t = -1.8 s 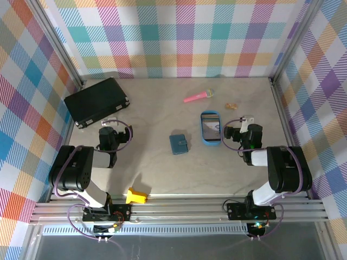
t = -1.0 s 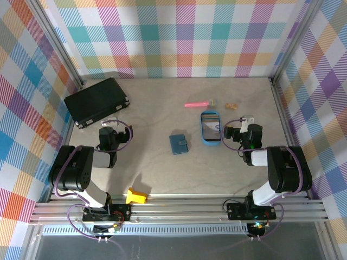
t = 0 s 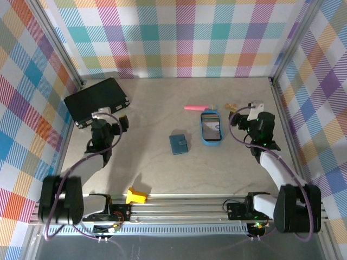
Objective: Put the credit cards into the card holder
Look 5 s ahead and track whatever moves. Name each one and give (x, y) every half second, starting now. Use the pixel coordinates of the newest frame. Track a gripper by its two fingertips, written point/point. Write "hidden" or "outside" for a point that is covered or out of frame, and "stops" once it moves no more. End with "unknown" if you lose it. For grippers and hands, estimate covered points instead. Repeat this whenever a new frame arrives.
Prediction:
teal card holder: (179, 144) (179, 144) (179, 144) (179, 144) (179, 151) (179, 159) (179, 161) stops
robot's left gripper: (104, 119)/(123, 117) (117, 122)/(131, 117) (129, 141)/(139, 132) (130, 143)/(140, 134) (134, 145)/(144, 137) (139, 151)/(149, 144) (143, 153)/(151, 146) (144, 153)/(152, 146) (146, 155)/(154, 148) (159, 156)/(161, 154) (174, 161)/(175, 161)
robot's right gripper: (233, 112)/(252, 112) (208, 127)/(220, 124) (176, 138)/(187, 135) (172, 140)/(182, 137) (173, 147)/(183, 145) (177, 156)/(187, 154) (178, 158)/(187, 156) (177, 160)/(185, 158) (182, 160)/(184, 160) stops

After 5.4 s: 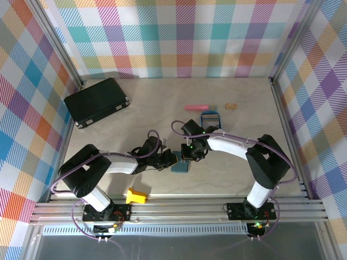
robot's left gripper: (178, 161)/(178, 161) (179, 160)/(179, 160) (179, 159)/(179, 159) (179, 160)/(179, 160) (179, 159)/(179, 159) (179, 159)/(179, 159) (179, 159)/(179, 159) (179, 159)/(179, 159) (175, 154)/(175, 154) (164, 152)/(164, 152) (161, 156)/(162, 155)
robot's right gripper: (186, 159)/(186, 159) (198, 158)/(198, 158) (204, 160)/(204, 160) (202, 158)/(207, 157) (190, 153)/(196, 153) (180, 154)/(187, 154) (186, 158)/(194, 158) (195, 160)/(202, 161) (194, 160)/(200, 160) (194, 159)/(200, 159) (188, 154)/(196, 155)

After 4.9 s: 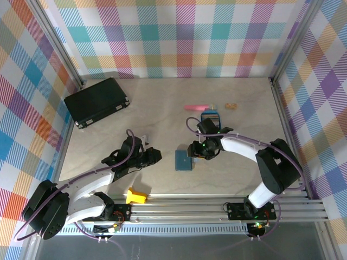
teal card holder: (183, 160) (183, 160) (183, 160) (183, 161) (180, 162) (175, 163) (173, 164) (174, 165) (177, 165) (175, 164) (170, 164)
robot's left gripper: (160, 155)/(161, 155) (163, 157)/(164, 157) (163, 159)/(165, 158) (162, 160)/(164, 159) (162, 160)/(164, 159) (162, 160)/(164, 159) (158, 163)/(159, 163) (164, 162)/(164, 162) (168, 159)/(168, 159) (154, 153)/(154, 153) (145, 158)/(145, 158)
robot's right gripper: (190, 156)/(198, 156) (187, 156)/(194, 157) (184, 156)/(192, 157) (183, 156)/(191, 157) (181, 156)/(188, 157) (174, 154)/(180, 156) (171, 155)/(176, 157) (170, 157)/(175, 158) (169, 156)/(175, 158) (162, 156)/(168, 157) (154, 159)/(161, 160)

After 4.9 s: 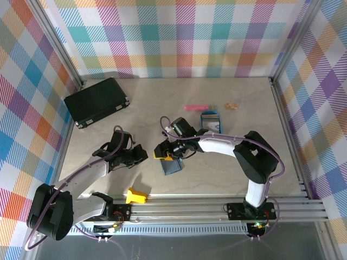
teal card holder: (171, 164) (167, 164) (173, 163) (181, 162) (197, 157) (198, 155) (195, 155) (189, 155) (186, 156) stops
robot's left gripper: (147, 156)/(147, 156) (145, 160)/(145, 160) (146, 159)/(146, 159) (152, 160)/(152, 160) (155, 156)/(155, 156) (156, 154)/(156, 154) (155, 155)/(155, 155) (155, 156)/(155, 156) (155, 156)/(155, 156) (160, 156)/(160, 156) (169, 158)/(169, 158)
robot's right gripper: (155, 158)/(161, 159) (151, 159)/(158, 159) (160, 159)/(161, 159) (177, 156)/(177, 156) (193, 149)/(193, 149) (189, 149)/(191, 148) (179, 152)/(186, 151) (171, 155)/(179, 154) (170, 155)/(179, 157) (168, 154)/(177, 157) (170, 150)/(178, 156)

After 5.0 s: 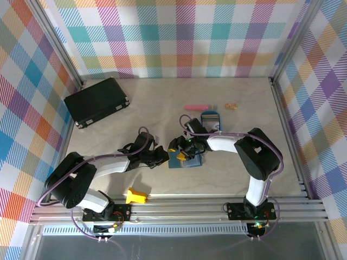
robot's right gripper: (171, 150)/(178, 156) (173, 148)/(182, 153) (184, 149)/(195, 151) (186, 152)/(198, 153) (185, 154)/(197, 154) (181, 154)/(192, 155) (175, 153)/(185, 155) (170, 151)/(179, 153) (168, 149)/(177, 152) (165, 148)/(173, 151) (162, 147)/(171, 151)

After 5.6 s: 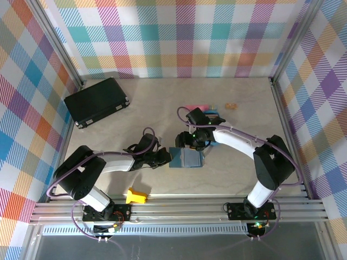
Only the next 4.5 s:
robot's right gripper: (178, 147)/(190, 147) (185, 154)/(199, 153) (185, 156)/(198, 155) (185, 155)/(199, 154) (185, 154)/(199, 153) (185, 155)/(199, 154) (185, 155)/(200, 154) (184, 155)/(198, 155) (179, 154)/(192, 155) (172, 153)/(184, 155)

